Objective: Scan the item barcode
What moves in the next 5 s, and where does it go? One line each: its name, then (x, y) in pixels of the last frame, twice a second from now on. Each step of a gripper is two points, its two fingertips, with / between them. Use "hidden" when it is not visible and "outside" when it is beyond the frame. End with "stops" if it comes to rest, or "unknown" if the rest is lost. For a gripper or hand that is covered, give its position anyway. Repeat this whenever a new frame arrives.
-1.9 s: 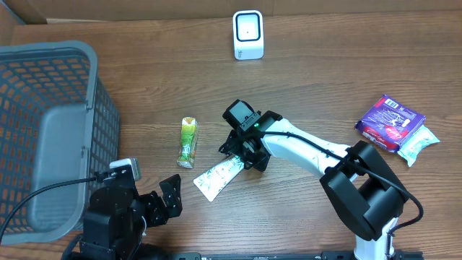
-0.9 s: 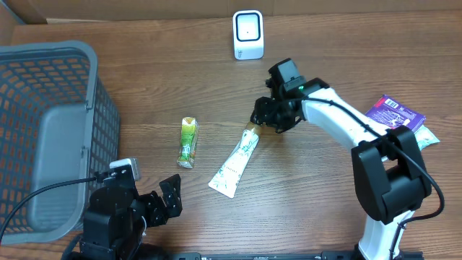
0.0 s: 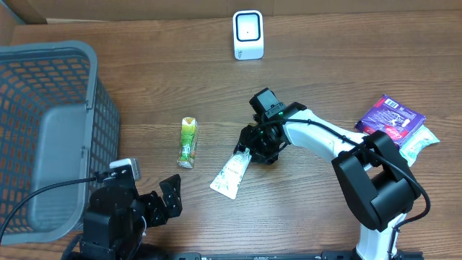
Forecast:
white tube with gold cap: (237, 162) (245, 155) (251, 150) (257, 145) (260, 145) (263, 144) (270, 138) (276, 135) stops
right gripper: (236, 151)/(251, 159) (244, 143)/(258, 147) (251, 135)/(261, 139) (258, 128)/(264, 132) (258, 132)/(266, 136) (260, 134)/(269, 138) (267, 132)/(275, 135) (267, 133)/(282, 135) (268, 131)/(287, 133) (269, 126)/(286, 129) (269, 124)/(284, 127)

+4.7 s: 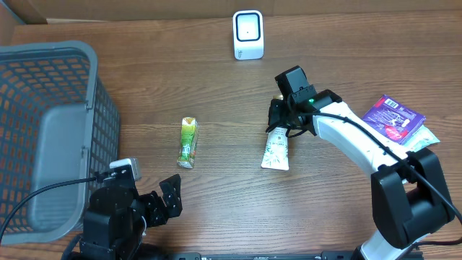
right gripper: (269, 124)/(284, 127) (270, 123)/(284, 127) (270, 123)/(285, 127) (268, 123)/(286, 131) (268, 125)/(286, 136) (273, 133)/(291, 141) (270, 140)/(290, 144) (265, 140)/(287, 142) (265, 138)/(286, 139) (266, 136)/(286, 136) (263, 132)/(279, 133)

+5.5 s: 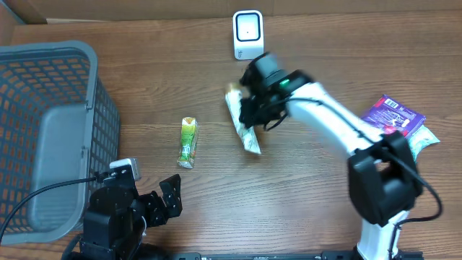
white tube with gold cap: (243, 120) (257, 74) (269, 42) (274, 38) (272, 44) (261, 68) (258, 92) (267, 54) (263, 35) (251, 48) (253, 47)
right gripper: (242, 119)/(247, 123) (258, 74)/(262, 77) (270, 41)/(273, 45) (275, 34)/(278, 38) (273, 40)/(276, 44) (263, 66)/(266, 69) (258, 91)/(262, 95) (262, 62)/(270, 63) (256, 45)/(266, 44) (246, 56)/(256, 55) (247, 55)/(257, 53)

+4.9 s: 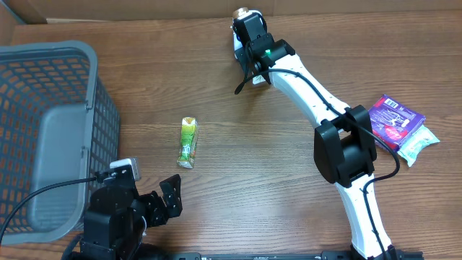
white tube with gold cap: (252, 47) (258, 48) (289, 32) (337, 45) (389, 101) (403, 136) (413, 167) (415, 176) stops
right gripper: (246, 56)/(256, 54) (250, 52)/(261, 51) (287, 29)/(293, 31) (337, 39)/(342, 43) (383, 96)/(391, 102) (397, 125)/(406, 134) (408, 134)/(426, 152) (332, 94)/(342, 102) (235, 104)/(243, 112) (191, 118)/(201, 128) (184, 127)/(195, 135)

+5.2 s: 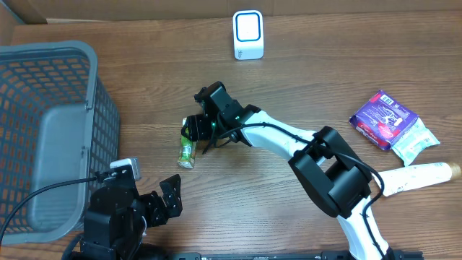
small green pouch: (188, 143) (204, 139) (255, 143) (261, 155) (261, 157) (261, 157) (261, 157) (261, 157) hidden (252, 136) (245, 135)
right gripper: (182, 131)/(193, 139) (204, 130)/(212, 136) (250, 134)/(262, 139) (261, 144)/(278, 147) (258, 138)/(275, 141) (267, 134)/(275, 136) (274, 142)/(281, 146) (258, 159)/(271, 164) (242, 159)/(258, 155) (241, 138)/(252, 134) (238, 135)/(247, 138)

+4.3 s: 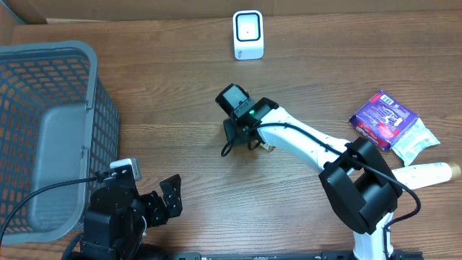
small green pouch: (255, 136) (248, 136) (241, 135) (235, 134) (234, 135) (233, 135) (224, 133) (219, 132) (214, 130) (209, 129) (209, 129)
right gripper: (242, 139)/(254, 133) (239, 136)/(249, 137) (237, 133)/(244, 141) (234, 130)/(239, 144) (244, 122)/(248, 128) (233, 139)/(240, 142) (224, 139)/(231, 143) (217, 137)/(225, 144) (212, 136)/(220, 143) (207, 134)/(215, 143) (206, 135)/(214, 143)

